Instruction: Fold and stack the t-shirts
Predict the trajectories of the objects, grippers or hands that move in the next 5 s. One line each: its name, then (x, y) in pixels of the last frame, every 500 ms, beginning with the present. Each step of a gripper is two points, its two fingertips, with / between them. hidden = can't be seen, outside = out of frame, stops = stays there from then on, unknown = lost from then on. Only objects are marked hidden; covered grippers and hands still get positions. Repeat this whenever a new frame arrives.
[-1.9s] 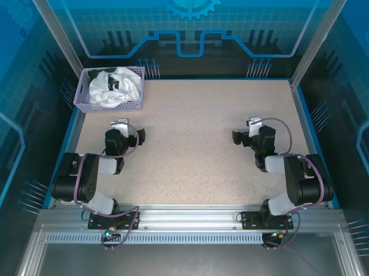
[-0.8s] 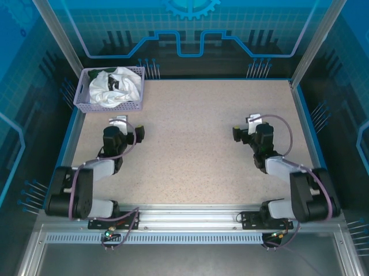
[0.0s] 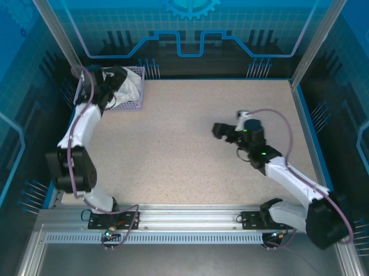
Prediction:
white t-shirt with robot arm print: (115, 87) (115, 87) (115, 87) (116, 87) (116, 87) (119, 85) (124, 81) (128, 78) (186, 131) (210, 152) (212, 152)
robot's left gripper: (113, 89)/(123, 73) (106, 100)/(121, 88) (111, 99)/(124, 90) (120, 89)/(120, 89) (114, 46)/(128, 39) (107, 95)/(123, 85) (116, 98)/(118, 96) (129, 45)/(131, 44) (158, 73)/(172, 70) (162, 137)/(177, 127) (191, 162)/(204, 160)
robot's right gripper: (216, 124)/(232, 127) (195, 133)/(209, 132) (194, 132)/(208, 131) (194, 133)/(208, 131) (194, 133)/(208, 131) (194, 132)/(208, 131) (194, 133)/(207, 131) (194, 133)/(208, 132) (218, 116)/(236, 118) (241, 137)/(255, 144) (249, 149)/(258, 155)

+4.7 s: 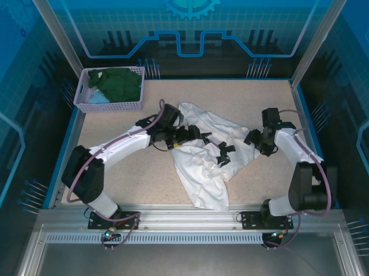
white t-shirt with robot arm print: (210, 152) (213, 152) (216, 151) (217, 151) (221, 148) (226, 142) (225, 103) (218, 115) stops
robot's left gripper: (182, 144)/(198, 137) (188, 163)/(192, 163) (183, 153)/(191, 153) (203, 161)/(218, 157) (215, 156)/(217, 155) (209, 118)/(209, 118) (172, 58)/(172, 58) (157, 92)/(170, 84) (169, 121)/(181, 116) (181, 113)/(182, 113) (185, 85)/(187, 84)
robot's right gripper: (248, 143)/(260, 151) (251, 151)/(251, 152) (257, 133)/(257, 133) (255, 137)/(255, 137) (255, 137)/(255, 137) (262, 120)/(262, 120) (283, 99)/(283, 99) (262, 100)/(277, 111) (246, 138)/(254, 144) (243, 143)/(244, 143) (246, 130)/(246, 130)

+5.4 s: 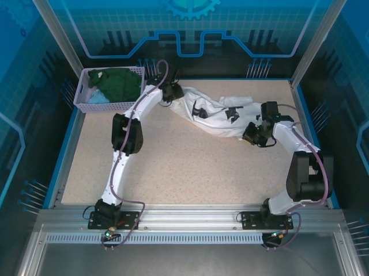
white t-shirt with robot arm print: (219, 114) (219, 114) (219, 114) (220, 114) (219, 112) (214, 111) (207, 111) (204, 112) (204, 111) (208, 105) (215, 96)
robot's left gripper: (173, 98)/(180, 95) (169, 110)/(176, 106) (174, 112)/(180, 109) (176, 112)/(181, 111) (176, 114)/(177, 114) (172, 64)/(172, 64) (160, 113)/(161, 113) (161, 112)/(161, 112) (161, 111)/(161, 111) (162, 107)/(162, 107) (168, 60)/(168, 60)
robot's right gripper: (244, 139)/(244, 139) (244, 140)/(244, 140) (242, 139)/(242, 139) (242, 139)/(242, 139) (247, 134)/(247, 134) (261, 87)/(261, 87) (227, 139)/(236, 143) (217, 139)/(226, 141) (219, 133)/(221, 134) (227, 129)/(227, 129) (251, 89)/(251, 89)

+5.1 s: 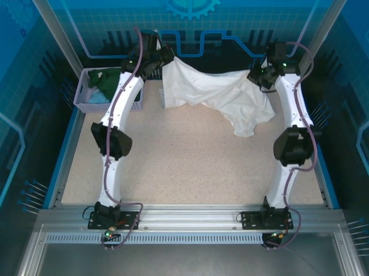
white t-shirt with robot arm print: (216, 94) (215, 80) (215, 99) (215, 125) (216, 147) (214, 145) (214, 142) (215, 139) (216, 139) (215, 137) (214, 134)
robot's left gripper: (170, 54)/(170, 54) (157, 37)/(158, 37) (139, 125)/(141, 124) (146, 118)/(155, 113) (169, 120)/(176, 119) (162, 117)/(168, 116) (164, 110)/(171, 109) (164, 103)/(174, 101) (166, 103)/(177, 101) (169, 121)/(179, 119) (164, 112)/(176, 108)
robot's right gripper: (251, 79)/(251, 79) (257, 59)/(257, 59) (246, 142)/(249, 144) (241, 129)/(250, 134) (245, 109)/(248, 110) (243, 105)/(245, 106) (253, 100)/(256, 103) (256, 90)/(261, 96) (259, 91)/(264, 96) (254, 113)/(262, 118) (248, 97)/(259, 104)

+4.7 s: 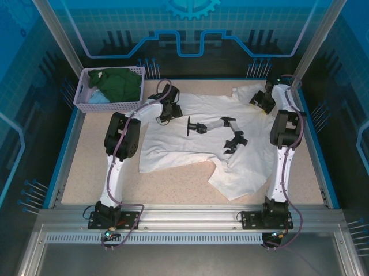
robot's left gripper: (167, 118)/(177, 115) (162, 112)/(177, 107) (165, 132)/(178, 127) (140, 163)/(150, 157) (138, 163)/(146, 156) (138, 162)/(145, 157) (134, 163)/(144, 156) (133, 169)/(141, 164) (133, 169)/(140, 164) (134, 168)/(140, 164) (136, 166)/(142, 162)
robot's right gripper: (252, 106)/(261, 112) (247, 98)/(258, 106) (229, 134)/(244, 140) (236, 184)/(246, 189) (234, 192)/(243, 197) (234, 190)/(240, 192) (239, 188)/(239, 188) (239, 187)/(239, 187) (238, 184)/(238, 184) (237, 184)/(237, 184) (236, 182)/(236, 183)

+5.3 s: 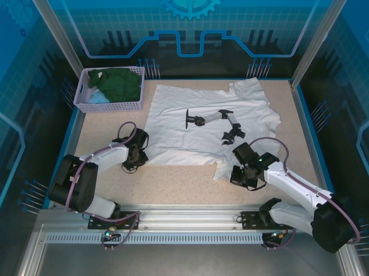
white t-shirt with robot arm print: (214, 131) (215, 132) (216, 133) (215, 130) (215, 126) (215, 122) (215, 122) (214, 122) (212, 124) (206, 131) (201, 136)
robot's left gripper: (136, 165)/(139, 163) (142, 157)/(142, 156) (139, 160)/(139, 160) (137, 158)/(137, 158) (144, 133)/(144, 133) (151, 116)/(152, 116) (144, 114)/(152, 108) (166, 134)/(170, 132) (152, 136)/(156, 133) (145, 155)/(150, 152) (139, 150)/(150, 146)
robot's right gripper: (236, 182)/(236, 182) (241, 184)/(241, 184) (245, 191)/(245, 191) (245, 193)/(245, 193) (246, 160)/(246, 161) (253, 139)/(253, 139) (260, 127)/(268, 134) (252, 160)/(253, 160) (259, 161)/(263, 165) (267, 163)/(272, 172) (254, 151)/(263, 159)

